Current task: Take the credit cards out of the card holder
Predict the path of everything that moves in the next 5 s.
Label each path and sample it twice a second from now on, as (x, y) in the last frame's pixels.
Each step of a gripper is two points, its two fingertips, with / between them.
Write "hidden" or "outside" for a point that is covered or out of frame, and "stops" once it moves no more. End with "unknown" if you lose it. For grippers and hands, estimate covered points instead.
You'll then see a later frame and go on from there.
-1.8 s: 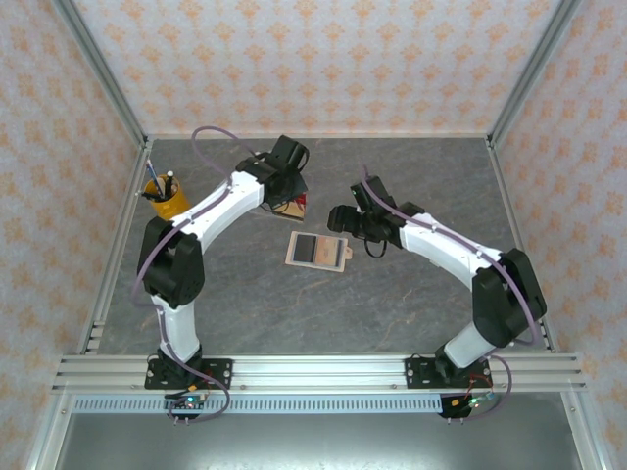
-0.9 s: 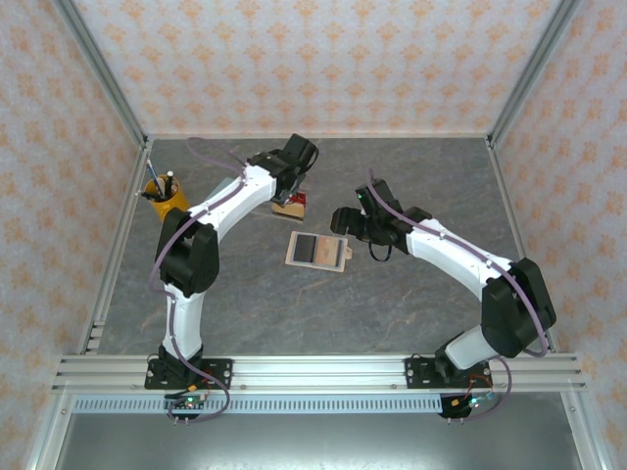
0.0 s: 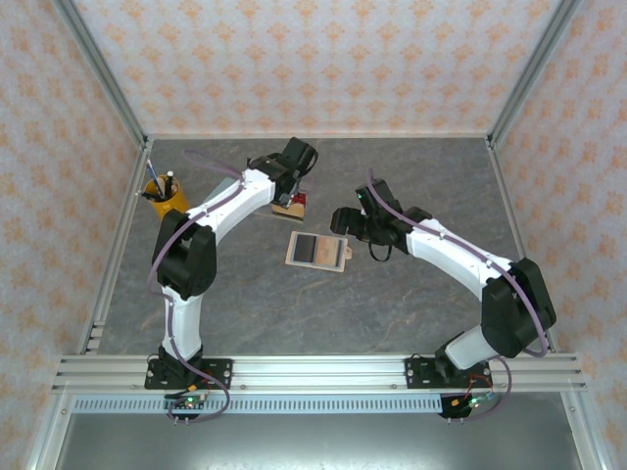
robot's left gripper: (283, 188)/(283, 187) (284, 190)/(284, 190) (283, 194)/(283, 193) (285, 192)/(286, 192) (291, 190)/(293, 185) (290, 186)/(294, 179) (252, 223)/(272, 208) (248, 243)/(278, 229) (271, 250)/(288, 243) (287, 246)/(296, 243) (290, 249)/(295, 247)
robot's right gripper: (337, 223)/(364, 230) (338, 225)/(364, 231) (337, 226)/(364, 233) (337, 226)/(364, 233) (337, 226)/(364, 233) (338, 228)/(364, 234) (323, 239)/(338, 243) (314, 245)/(322, 248) (312, 245)/(318, 248) stops

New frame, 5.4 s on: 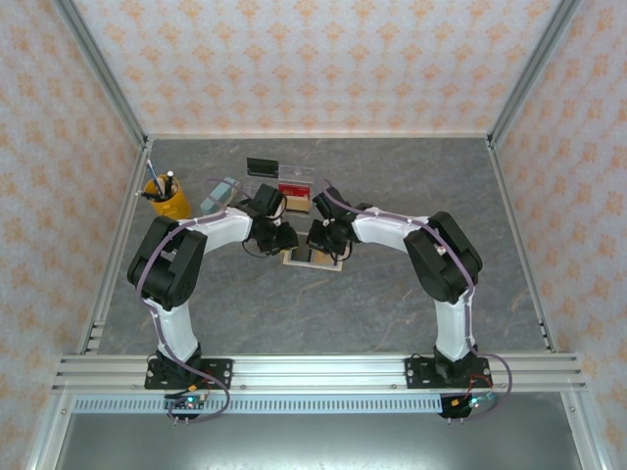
black credit card: (302, 249) (302, 249) (303, 249) (304, 249) (305, 249) (313, 248) (320, 247) (330, 244) (324, 237) (316, 233) (315, 229)
robot's left gripper: (289, 249)/(295, 246) (289, 249)/(295, 246) (291, 249)/(294, 248) (292, 250)/(294, 249) (289, 250)/(295, 247) (289, 249)/(295, 247) (295, 243)/(303, 239) (293, 244)/(305, 235) (297, 243)/(311, 229) (304, 237)/(317, 218) (309, 231)/(319, 212)
robot's right gripper: (314, 247)/(314, 247) (317, 249)/(320, 250) (313, 249)/(317, 251) (311, 250)/(314, 252) (315, 250)/(315, 250) (322, 251)/(322, 251) (329, 247)/(329, 247) (338, 244)/(338, 244) (329, 235)/(329, 235) (325, 231)/(325, 231) (319, 227)/(319, 227)

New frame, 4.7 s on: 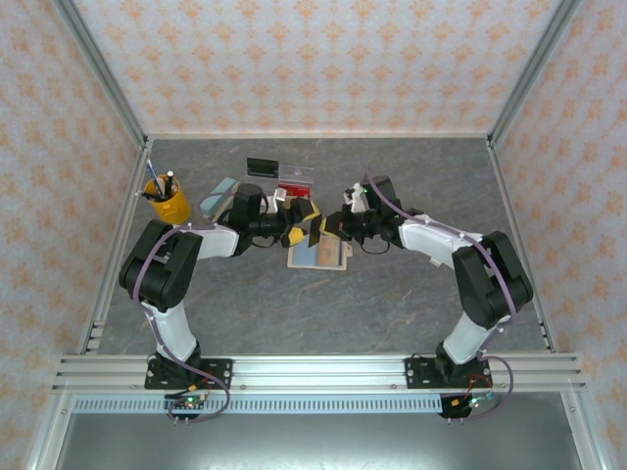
black credit card: (315, 231) (315, 228) (315, 225) (315, 221) (314, 212) (311, 204) (299, 191) (277, 171) (270, 166) (263, 162) (262, 161)
robot's left gripper: (308, 232)/(318, 213) (311, 230)/(319, 213) (309, 228)/(314, 218) (313, 221)/(313, 221) (311, 211)/(311, 211) (307, 210)/(309, 205) (244, 233)/(268, 213) (218, 246)/(246, 226) (218, 249)/(246, 231) (221, 254)/(249, 235) (223, 254)/(250, 235)
robot's right gripper: (322, 229)/(322, 229) (319, 226)/(319, 226) (321, 225)/(321, 225) (327, 225)/(327, 225) (321, 214)/(326, 224) (321, 211)/(321, 211) (304, 192)/(304, 192) (282, 171)/(282, 171) (271, 165)/(271, 165) (272, 161)/(272, 161) (268, 155)/(268, 155)

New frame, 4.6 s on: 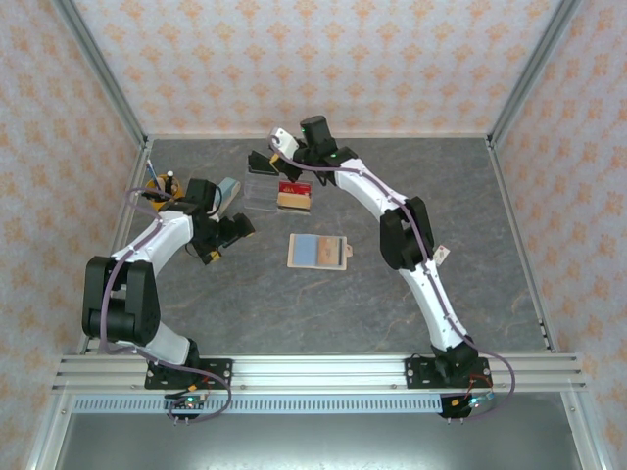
clear acrylic card stand: (279, 187) (279, 187) (279, 186) (284, 188) (293, 193) stops
black credit card: (262, 162) (262, 161) (262, 161) (268, 163) (277, 169) (282, 172) stops
robot's left gripper: (221, 254)/(249, 235) (223, 254)/(250, 235) (225, 254)/(252, 235) (225, 255)/(252, 236) (225, 255)/(252, 235) (227, 253)/(254, 234) (228, 253)/(254, 234) (258, 253)/(285, 242) (280, 252)/(304, 244) (293, 247)/(305, 241) (296, 249)/(305, 245)
robot's right gripper: (272, 162)/(272, 162) (267, 154)/(267, 154) (273, 157)/(273, 157) (276, 164)/(276, 164) (287, 172)/(287, 172) (291, 173)/(292, 169) (295, 171)/(300, 163) (338, 193)/(354, 192) (339, 245)/(349, 247) (337, 253)/(342, 254) (336, 253)/(342, 254)

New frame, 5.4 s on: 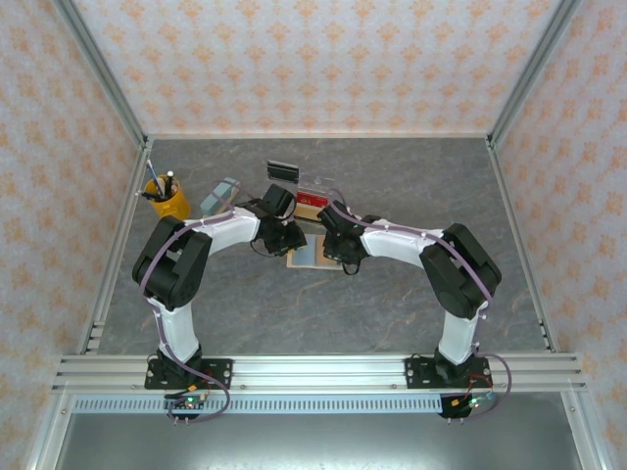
beige card holder: (317, 252) (317, 251) (318, 251) (307, 251) (302, 251) stops
gold credit card with black stripe: (328, 251) (326, 250) (316, 243) (304, 243) (297, 246) (294, 248) (293, 250) (293, 250) (293, 250) (296, 246) (310, 226)
robot's left gripper: (295, 250)/(303, 246) (295, 249)/(302, 246) (296, 249)/(303, 246) (277, 249)/(284, 244) (261, 247)/(269, 243) (258, 243)/(265, 239) (275, 247)/(279, 244) (277, 250)/(280, 249) (277, 250)/(279, 249) (276, 251)/(280, 249) (257, 239)/(278, 227)
robot's right gripper: (332, 252)/(339, 254) (327, 252)/(336, 254) (315, 239)/(323, 243) (302, 242)/(311, 247) (286, 234)/(297, 240) (287, 242)/(296, 246) (301, 236)/(306, 239) (303, 247)/(308, 249) (298, 248)/(302, 250) (307, 248)/(307, 248) (316, 226)/(316, 226)

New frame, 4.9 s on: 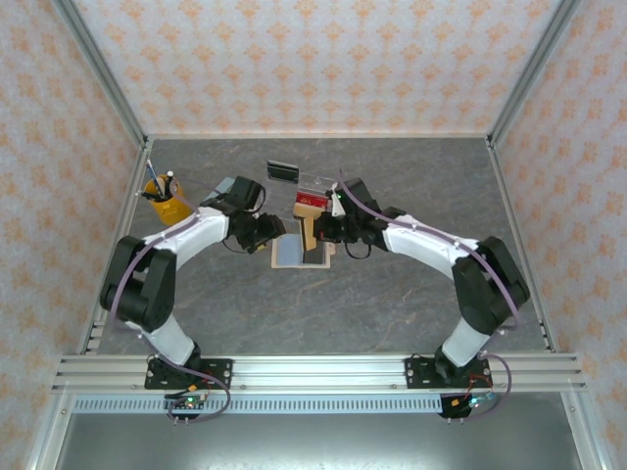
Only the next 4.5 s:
gold credit card with black stripe: (309, 233) (313, 198) (304, 200) (299, 204) (302, 210) (307, 211) stops
robot's left gripper: (266, 245)/(281, 235) (226, 235)/(258, 221) (206, 239)/(241, 228) (201, 240)/(237, 230) (202, 242)/(238, 231) (203, 243)/(240, 233) (203, 245)/(240, 235) (204, 246)/(240, 236) (209, 247)/(245, 238) (243, 249)/(276, 242)
robot's right gripper: (315, 232)/(315, 232) (321, 198)/(321, 198) (309, 194)/(309, 194) (301, 200)/(301, 200) (306, 208)/(306, 208) (309, 206)/(309, 206) (312, 207)/(312, 207) (309, 209)/(312, 203) (312, 198)/(325, 190) (337, 233)/(354, 236)

